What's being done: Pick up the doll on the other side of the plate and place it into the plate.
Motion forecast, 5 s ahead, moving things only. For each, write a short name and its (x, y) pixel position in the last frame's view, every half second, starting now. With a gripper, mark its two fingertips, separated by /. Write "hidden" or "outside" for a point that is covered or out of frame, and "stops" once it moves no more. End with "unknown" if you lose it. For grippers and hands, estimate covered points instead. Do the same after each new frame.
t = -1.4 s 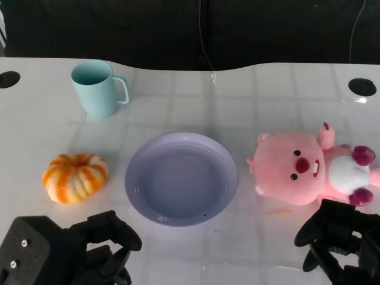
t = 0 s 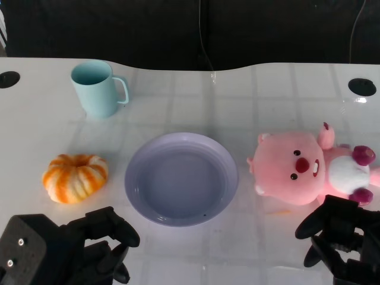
pink plush doll: (313, 169) (313, 169) (313, 169) (313, 169) (313, 169) (313, 167) (312, 158) (311, 156) (310, 154) (301, 151) (291, 147)
left gripper: (126, 245)/(137, 243) (129, 245)/(140, 243) (127, 246)/(138, 244) (124, 245)/(135, 242) (125, 245)/(136, 243) (126, 247)/(137, 245) (126, 251)/(138, 248) (126, 253)/(139, 251) (126, 255)/(140, 253) (128, 254)/(140, 250) (130, 252)/(140, 247)
right gripper: (313, 237)/(297, 236) (315, 224)/(308, 189) (337, 223)/(330, 146) (337, 221)/(324, 139) (334, 215)/(327, 142) (334, 199)/(332, 143) (330, 188)/(328, 144) (328, 183)/(326, 144) (327, 178)/(325, 144) (323, 169)/(318, 137) (319, 160)/(309, 128)

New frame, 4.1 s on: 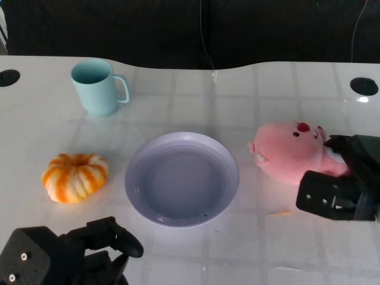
pink plush doll: (309, 154) (299, 150) (289, 146) (230, 134) (182, 146) (170, 165) (166, 171) (164, 162) stops
left gripper: (126, 255)/(140, 254) (128, 253)/(140, 250) (130, 251)/(140, 246) (132, 253)/(142, 248) (137, 256)/(147, 251) (138, 256)/(148, 252) (139, 256)/(149, 251) (140, 256)/(150, 251) (139, 254)/(149, 250) (134, 255)/(144, 250) (128, 256)/(138, 251)
right gripper: (327, 177)/(325, 144) (322, 167)/(316, 135) (318, 158)/(308, 126) (261, 142)/(246, 108) (212, 148)/(197, 119) (199, 169)/(183, 123) (204, 185)/(185, 125) (232, 197)/(209, 133) (261, 214)/(239, 185) (275, 229)/(257, 210) (290, 244)/(275, 236)

